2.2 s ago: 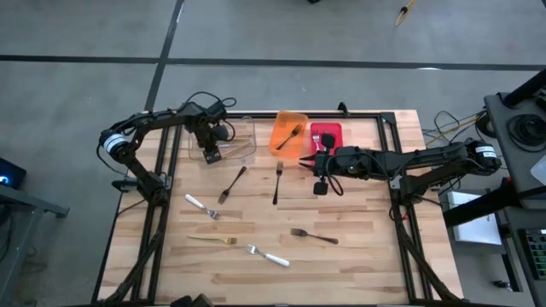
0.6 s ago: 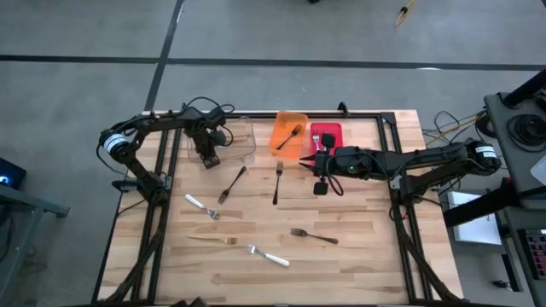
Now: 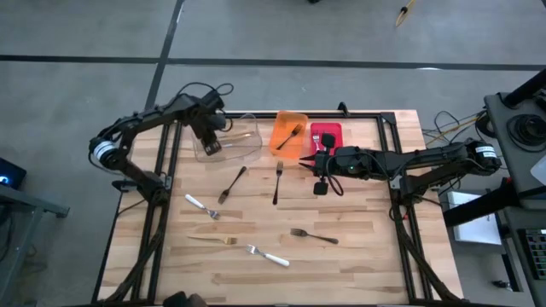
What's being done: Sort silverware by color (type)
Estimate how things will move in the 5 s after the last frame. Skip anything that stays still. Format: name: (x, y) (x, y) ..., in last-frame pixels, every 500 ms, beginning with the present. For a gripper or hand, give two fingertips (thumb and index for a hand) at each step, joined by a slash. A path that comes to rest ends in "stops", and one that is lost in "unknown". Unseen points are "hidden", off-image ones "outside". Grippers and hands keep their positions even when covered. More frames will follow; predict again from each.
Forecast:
robot's left gripper: (213, 143)/(213, 143) (213, 136)/(213, 136) (213, 146)/(213, 146) (214, 148)/(215, 149) (213, 146)/(215, 148) (224, 134)/(225, 136) (229, 164)/(228, 166) (216, 171)/(215, 172) (210, 160)/(210, 162) (236, 155)/(236, 157) (252, 131)/(252, 134)
robot's right gripper: (299, 163)/(299, 160) (299, 163)/(299, 160) (298, 162)/(299, 160) (298, 162)/(299, 160) (298, 162)/(299, 160) (298, 162)/(298, 159) (296, 160)/(297, 158) (297, 161)/(297, 158) (297, 161)/(297, 158) (296, 159)/(296, 157) (275, 162)/(277, 160)

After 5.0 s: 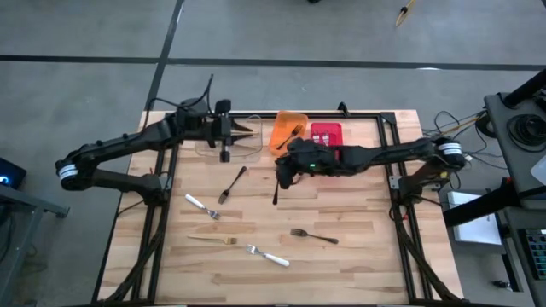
black fork: (278, 182) (278, 182) (278, 182) (278, 182) (278, 182) (278, 182) (279, 182) (278, 183) (276, 155) (278, 123) (283, 130)
robot's left gripper: (252, 131)/(252, 134) (239, 125)/(239, 128) (231, 134)/(232, 136) (225, 124)/(225, 127) stops
robot's right gripper: (275, 162)/(277, 160) (282, 175)/(284, 174) (272, 180)/(277, 178) (276, 182)/(284, 179) (273, 182)/(280, 180) (273, 184)/(280, 182) (277, 184)/(278, 184) (276, 184)/(276, 184) (275, 153)/(276, 153) (279, 115)/(280, 115) (282, 127)/(283, 127)

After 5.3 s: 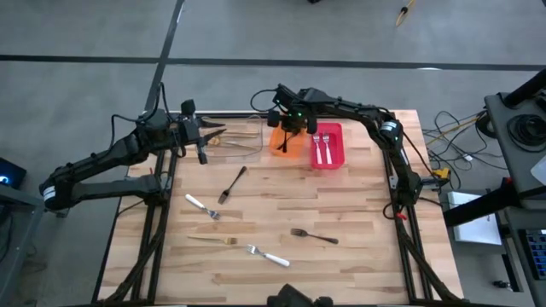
robot's left gripper: (225, 125)/(226, 128) (225, 125)/(226, 128) (225, 125)/(226, 128) (225, 125)/(226, 128) (225, 125)/(226, 128) (225, 125)/(226, 128) (226, 125)/(226, 128) (229, 126)/(230, 128) (243, 129)/(243, 131) (255, 126)/(255, 128) (257, 135)/(258, 137)
robot's right gripper: (285, 131)/(285, 131) (289, 132)/(290, 132) (290, 130)/(290, 130) (288, 127)/(288, 127) (287, 128)/(287, 128) (286, 128)/(288, 129) (284, 128)/(289, 128) (282, 126)/(284, 124) (277, 139)/(278, 136) (284, 145)/(286, 142) (296, 146)/(297, 143)

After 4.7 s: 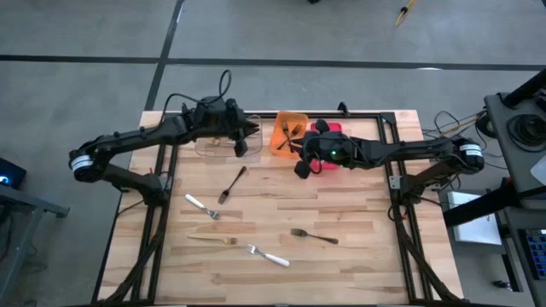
robot's left gripper: (259, 127)/(259, 129) (263, 139)/(264, 140) (280, 140)/(282, 142) (289, 138)/(290, 139) (287, 132)/(288, 133) (291, 133)/(293, 134) (291, 136)/(292, 137) (290, 137)/(291, 138) (289, 137)/(290, 139) stops
robot's right gripper: (289, 144)/(290, 142) (298, 146)/(299, 143) (311, 147)/(312, 144) (315, 148)/(316, 145) stops

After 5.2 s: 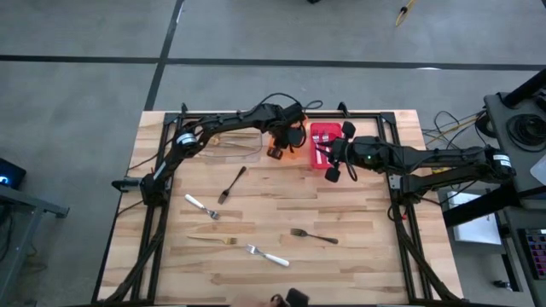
human hand: (270, 305)/(278, 301) (275, 304)/(282, 295) (272, 301)/(283, 289) (270, 298)/(284, 284) (268, 299)/(281, 286) (266, 300)/(280, 287) outside outside outside outside outside
robot's left gripper: (289, 139)/(288, 142) (294, 138)/(291, 143) (295, 133)/(292, 139) (297, 130)/(294, 136) (291, 136)/(288, 141) (290, 137)/(288, 142) (295, 115)/(294, 119) (272, 132)/(271, 136) (248, 154)/(248, 157) (227, 173)/(228, 176) (231, 184)/(231, 188)
robot's right gripper: (315, 148)/(316, 145) (314, 144)/(315, 141) (314, 144)/(315, 141) (315, 143)/(316, 140) (317, 138)/(318, 136) (317, 138)/(318, 135) (314, 134)/(316, 131) (306, 161)/(307, 159) (298, 170)/(299, 167) (281, 176)/(282, 173) (284, 206)/(284, 203)

